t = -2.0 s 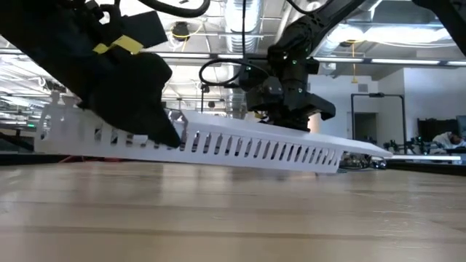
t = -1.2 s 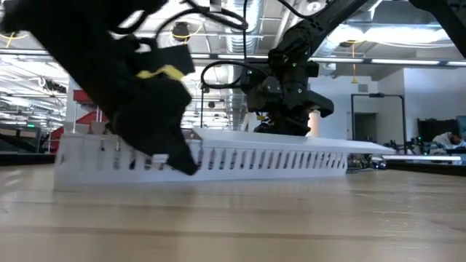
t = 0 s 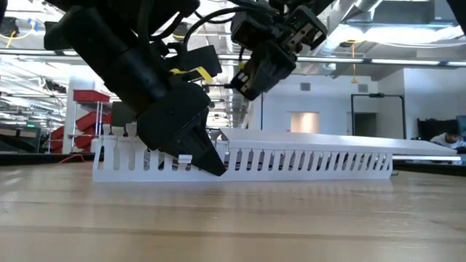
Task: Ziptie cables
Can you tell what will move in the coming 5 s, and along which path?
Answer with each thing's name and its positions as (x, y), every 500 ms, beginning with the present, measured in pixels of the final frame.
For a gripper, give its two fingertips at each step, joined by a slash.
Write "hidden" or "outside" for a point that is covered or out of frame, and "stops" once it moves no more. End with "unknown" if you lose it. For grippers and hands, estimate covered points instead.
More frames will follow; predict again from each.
white slotted cable duct: (250, 156) (254, 156) (249, 159) (236, 161) (229, 161) (226, 159) (222, 155) (213, 158) stops
thin cable bundle: (395, 173) (399, 173) (399, 174) (392, 174) (386, 173) (376, 172) (360, 170) (370, 172) stops
left gripper: (222, 174)/(217, 161) (226, 174)/(220, 160) (232, 171)/(225, 160) (227, 171)/(219, 161) (224, 175)/(217, 163) (225, 169)/(218, 159) (224, 159)/(217, 153) (189, 173)/(184, 160) (194, 171)/(189, 159) stops
right gripper: (247, 98)/(252, 99) (259, 119)/(265, 119) (257, 139)/(263, 140) (246, 145)/(252, 146) (242, 146)/(248, 146) (241, 146)/(246, 147) (237, 146)/(243, 147) (248, 139)/(253, 140) (239, 117)/(245, 114) (235, 137)/(241, 138) (227, 147)/(233, 148)

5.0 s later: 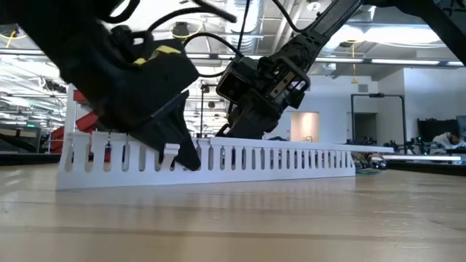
thin cable bundle: (368, 172) (367, 171) (349, 170) (348, 169) (349, 169) (350, 169) (351, 169) (352, 169) stops
left gripper: (197, 169)/(191, 158) (194, 159)/(189, 152) (197, 156)/(192, 149) (197, 160)/(192, 152) (195, 163)/(190, 153) (194, 164)/(189, 154) (194, 164)/(189, 154) (196, 164)/(190, 154) (202, 163)/(196, 153) (203, 164)/(198, 154) (205, 165)/(200, 155)
right gripper: (227, 147)/(233, 148) (226, 147)/(232, 148) (221, 147)/(227, 148) (228, 142)/(234, 143) (244, 141)/(249, 142) (254, 140)/(260, 141) (242, 138)/(248, 140) (222, 131)/(229, 132) (197, 112)/(202, 113) (206, 129)/(211, 130) (202, 124)/(208, 126)

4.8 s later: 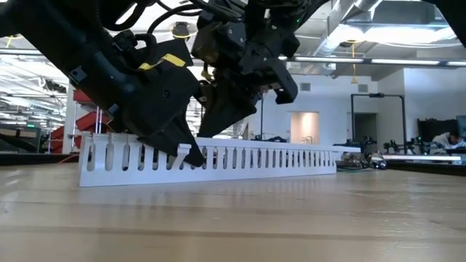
white slotted cable duct: (217, 159) (226, 159) (248, 161) (255, 156) (261, 156) (265, 159) (268, 161) (268, 161) (268, 161) (264, 161) (262, 161)
thin cable bundle: (353, 169) (357, 169) (380, 172) (382, 171) (379, 171) (374, 170) (371, 170) (371, 170) (371, 170) (374, 170) (378, 171)
left gripper: (201, 165)/(196, 154) (212, 165)/(206, 155) (229, 172)/(223, 159) (248, 162)/(233, 152) outside outside outside (185, 39)/(178, 0) (186, 31)/(176, 0) outside outside
right gripper: (198, 137)/(204, 138) (209, 106)/(213, 107) (230, 121)/(235, 122) (246, 91)/(250, 92) (262, 78)/(266, 79) (279, 75)/(283, 76) (298, 75)/(302, 77) (322, 79)/(327, 81) (305, 99)/(311, 101) (261, 130)/(266, 132) (246, 103)/(251, 105)

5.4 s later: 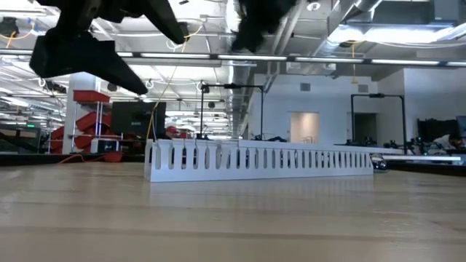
left gripper: (145, 92)/(181, 42) (151, 98)/(183, 61) (146, 103)/(175, 71) (153, 105)/(182, 78) (160, 107)/(188, 84) (180, 109)/(208, 86) (232, 107)/(256, 72) (229, 117)/(247, 89) (206, 136)/(217, 125) (205, 143)/(211, 135) (203, 148)/(206, 142)
right gripper: (249, 50)/(254, 51) (329, 87)/(333, 88) (253, 121)/(257, 122) (256, 98)/(260, 100) (259, 76)/(263, 77) (269, 52)/(273, 54) (309, 30)/(313, 31) (341, 17)/(346, 18) (355, 19)/(359, 20) (358, 28)/(362, 29) (360, 35)/(365, 36)

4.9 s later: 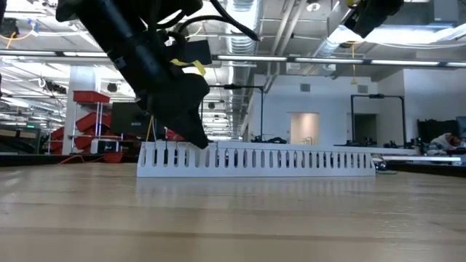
left gripper: (204, 148)/(207, 142) (199, 149)/(202, 143) (197, 147)/(200, 141) (198, 142)/(201, 136) (199, 140)/(202, 135) (197, 144)/(200, 139) (194, 148)/(198, 143) (197, 147)/(201, 142) (200, 147)/(204, 142) (202, 146)/(208, 142) (207, 154)/(209, 148)

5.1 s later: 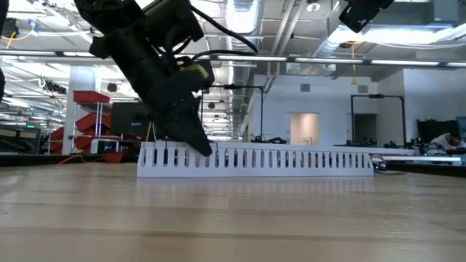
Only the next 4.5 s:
left gripper: (208, 156)/(210, 149) (214, 151)/(216, 146) (216, 159)/(218, 154) (216, 160)/(219, 155) (217, 163)/(219, 157) (219, 168)/(220, 161) (220, 166)/(220, 159) (219, 168)/(219, 161) stops
right gripper: (355, 31)/(359, 31) (354, 31)/(358, 31) (353, 30)/(358, 31) (352, 30)/(357, 31) (352, 30)/(356, 30) (351, 29)/(356, 30) (345, 36)/(349, 37) (316, 63)/(320, 64) (296, 79)/(300, 80) (282, 98)/(285, 100)

